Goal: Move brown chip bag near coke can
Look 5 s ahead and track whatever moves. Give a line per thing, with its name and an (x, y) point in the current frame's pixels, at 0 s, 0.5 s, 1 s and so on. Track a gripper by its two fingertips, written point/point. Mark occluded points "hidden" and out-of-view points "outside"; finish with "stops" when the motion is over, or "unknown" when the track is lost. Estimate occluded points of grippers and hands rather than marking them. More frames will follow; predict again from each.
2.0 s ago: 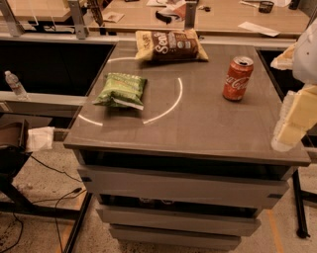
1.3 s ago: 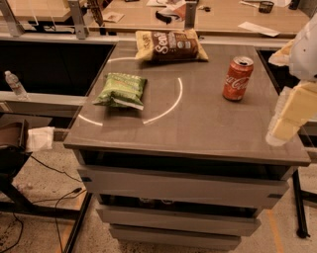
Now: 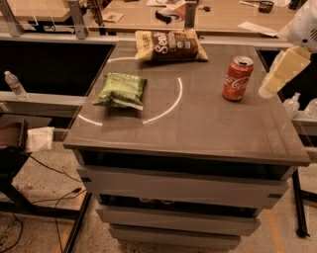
robot gripper: (264, 94)/(278, 36) (261, 87)/(281, 25) (258, 84)/(278, 21) (256, 78)/(285, 21) (258, 68)/(290, 23) (261, 53)/(292, 19) (264, 34)/(290, 12) (251, 27)/(275, 9) (244, 25)/(266, 7) (236, 28)/(258, 8) (222, 37)/(243, 12)

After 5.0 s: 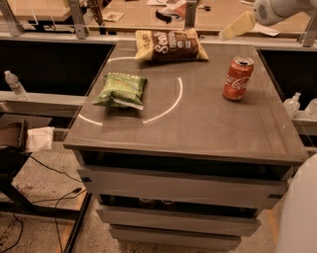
robot gripper: (222, 37)/(243, 12) (210, 42)/(231, 18) (197, 46)/(218, 24) (187, 48)/(204, 25) (181, 51)/(196, 27) (180, 52)/(195, 28) (176, 54)/(188, 30) (173, 55)/(183, 30) (172, 57)/(180, 31) (169, 58)/(177, 32) (170, 53)/(174, 35)

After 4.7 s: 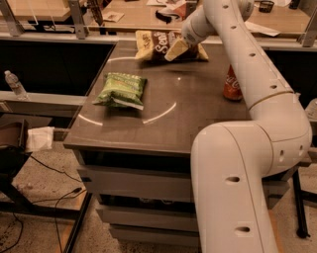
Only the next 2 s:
robot gripper: (168, 58)/(175, 32) (171, 50)/(173, 36) (173, 44)/(174, 37) (177, 38)/(178, 34) (184, 30)/(185, 28)

